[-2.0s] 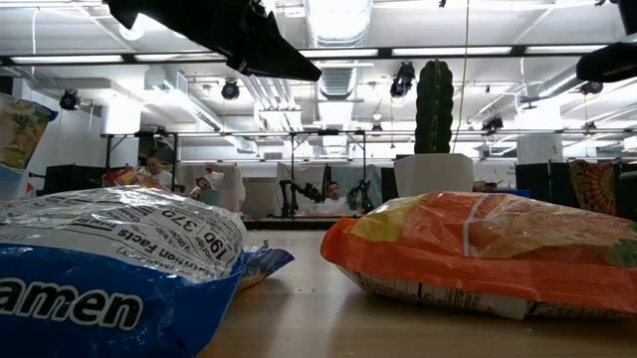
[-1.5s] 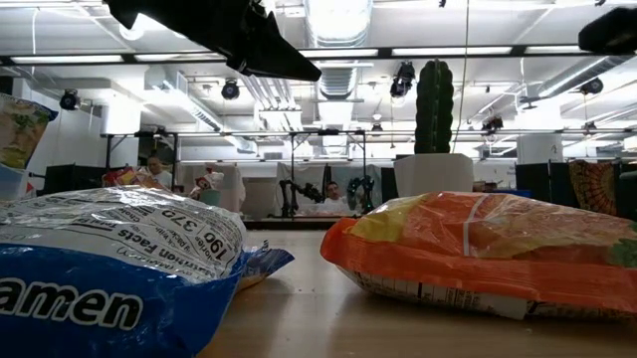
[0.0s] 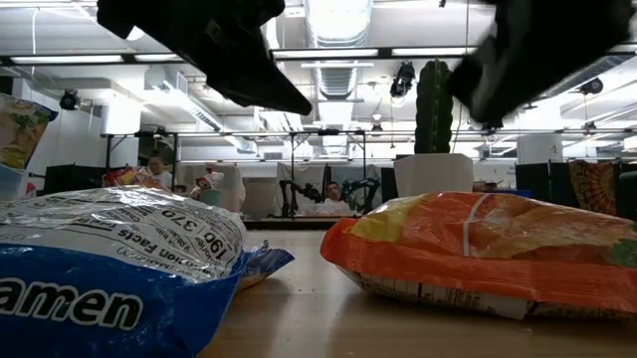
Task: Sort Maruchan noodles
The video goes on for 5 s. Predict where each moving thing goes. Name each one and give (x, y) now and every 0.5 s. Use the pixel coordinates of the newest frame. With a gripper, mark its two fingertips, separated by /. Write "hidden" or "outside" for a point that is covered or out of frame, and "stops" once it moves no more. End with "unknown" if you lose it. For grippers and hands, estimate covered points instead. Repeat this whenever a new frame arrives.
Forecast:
orange Maruchan ramen packet: (496, 256) (434, 245) (372, 234) (332, 228) (326, 228) (320, 228) (318, 228) (316, 228) (314, 226) (314, 222) (311, 220)
robot's left gripper: (305, 108)/(304, 107) (307, 104)/(307, 102) (304, 109)/(304, 108) (302, 156)/(303, 156) (297, 221)/(298, 223) (290, 204)/(291, 205) (276, 182)/(276, 183) (276, 219)/(276, 220) (274, 233)/(275, 234) (275, 232)/(276, 233) (277, 228)/(278, 229)
robot's right gripper: (480, 114)/(479, 114) (437, 250)/(437, 250) (360, 183)/(360, 183) (365, 192)/(365, 192) (382, 190)/(388, 192) (376, 186)/(392, 189) (395, 201)/(414, 207) (372, 200)/(389, 220) (345, 211)/(373, 241) (302, 198)/(329, 230) (296, 209)/(311, 227)

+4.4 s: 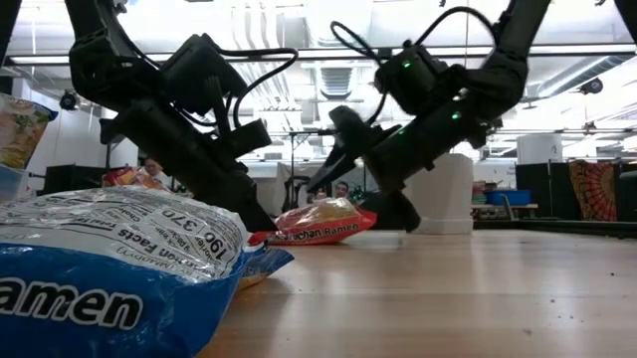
orange Maruchan ramen packet: (315, 223) (312, 221) (311, 210) (350, 163) hidden hidden hidden hidden hidden hidden hidden
robot's left gripper: (274, 232)/(275, 234) (277, 230)/(278, 232) (280, 212)/(281, 213) (284, 164)/(285, 164) (281, 115)/(282, 114) (281, 116)/(282, 115) stops
robot's right gripper: (309, 193)/(335, 226) (294, 208)/(313, 230) (301, 211)/(305, 216) (338, 168)/(340, 170) (503, 48)/(502, 53) outside outside outside outside outside outside

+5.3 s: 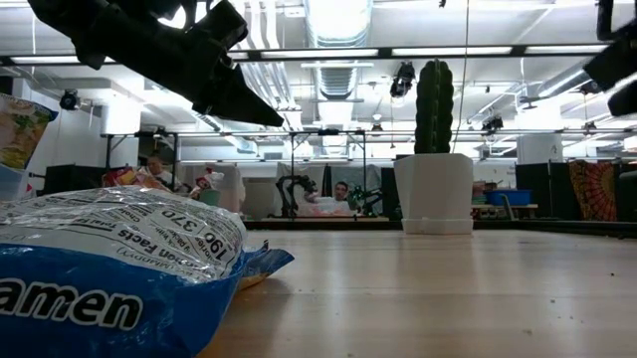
blue Maruchan ramen packet: (117, 271) (117, 271) (117, 271) (117, 271) (117, 271) (123, 264) (189, 247) (275, 235) (277, 234) (288, 233) (288, 232)
robot's left gripper: (279, 120)/(279, 120) (279, 120)/(279, 120) (279, 120)/(279, 120) (262, 115)/(261, 114) (193, 127)/(186, 121) (88, 181)/(73, 169) (236, 218)/(232, 218) (223, 198)/(219, 199) (228, 214)/(225, 216) (237, 224)/(234, 226) (241, 230)/(239, 232)
robot's right gripper: outside outside outside outside (470, 31)/(470, 31) (445, 37)/(445, 37) (446, 37)/(446, 37) (439, 125)/(439, 125) (412, 137)/(416, 141) (359, 166)/(380, 187) (329, 213)/(363, 238)

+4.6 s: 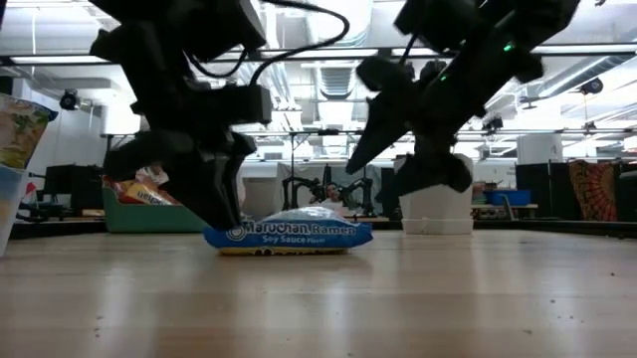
blue Maruchan ramen packet: (288, 232) (288, 232) (285, 217) (273, 191) (235, 128) (172, 53) (76, 30) (43, 53) (10, 77) (13, 83) (15, 91)
robot's left gripper: (237, 226)/(234, 228) (242, 229)/(240, 231) (246, 228)/(244, 230) (246, 189)/(244, 190) (214, 26)/(212, 25) outside outside outside outside outside outside
robot's right gripper: (352, 174)/(377, 199) (315, 213)/(348, 239) (270, 189)/(292, 212) (276, 185)/(277, 186) (243, 122)/(243, 122) (195, 33)/(195, 33) outside outside outside outside outside

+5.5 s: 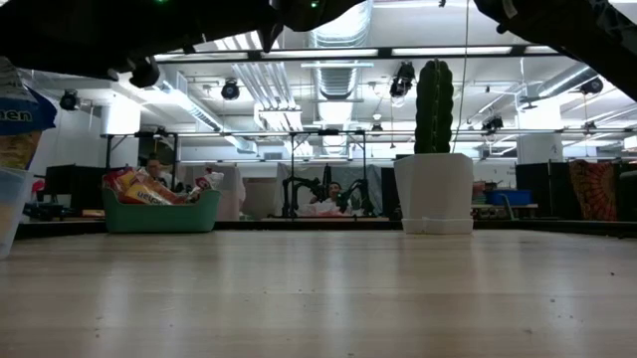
blue Maruchan ramen packet: (16, 99) (15, 111) (15, 123) (14, 135) stops
robot's left gripper: outside outside outside outside outside outside outside (159, 14)/(156, 12) (147, 40)/(144, 38) (147, 47)/(145, 44) (150, 55)/(148, 51)
robot's right gripper: outside/(2, 48) outside/(18, 31) (131, 50)/(137, 58) (221, 115)/(222, 119) (247, 142)/(247, 145) (311, 72)/(310, 76) (398, 31)/(395, 35) (449, 52)/(446, 55) (468, 58)/(467, 61) (492, 34)/(491, 36) (485, 68)/(485, 71)

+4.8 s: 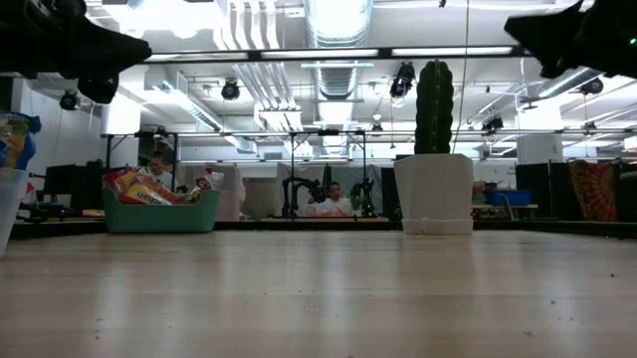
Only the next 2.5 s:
robot's right gripper: (492, 38)/(491, 40) (482, 86)/(482, 88) stops

